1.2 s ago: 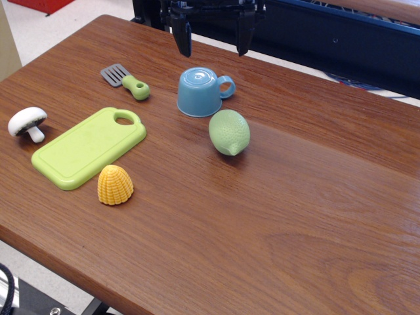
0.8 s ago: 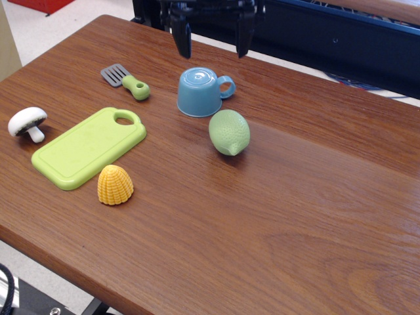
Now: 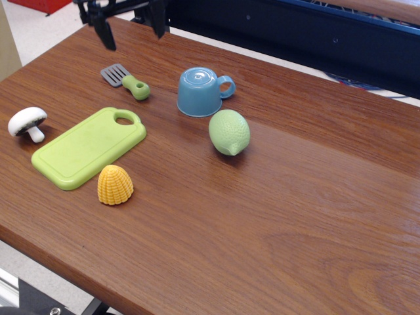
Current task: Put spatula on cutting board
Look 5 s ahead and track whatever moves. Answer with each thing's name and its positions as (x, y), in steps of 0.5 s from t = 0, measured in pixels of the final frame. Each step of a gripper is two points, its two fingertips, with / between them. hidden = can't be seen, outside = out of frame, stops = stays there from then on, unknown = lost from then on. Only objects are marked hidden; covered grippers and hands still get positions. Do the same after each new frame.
green-handled gray spatula: (127, 81) (127, 81) (127, 81) (127, 81) (130, 77) (131, 76) (124, 92) (118, 108) (117, 120) (117, 130) (117, 132)
black robot gripper: (113, 51)/(160, 37) (96, 73)/(138, 57) (113, 88)/(153, 73) (122, 98)/(154, 86) (126, 94)/(151, 85) (128, 92)/(149, 85) (119, 108)/(142, 102) (110, 124)/(134, 118) (108, 136)/(136, 132) (94, 125)/(140, 113) (105, 91)/(157, 76)

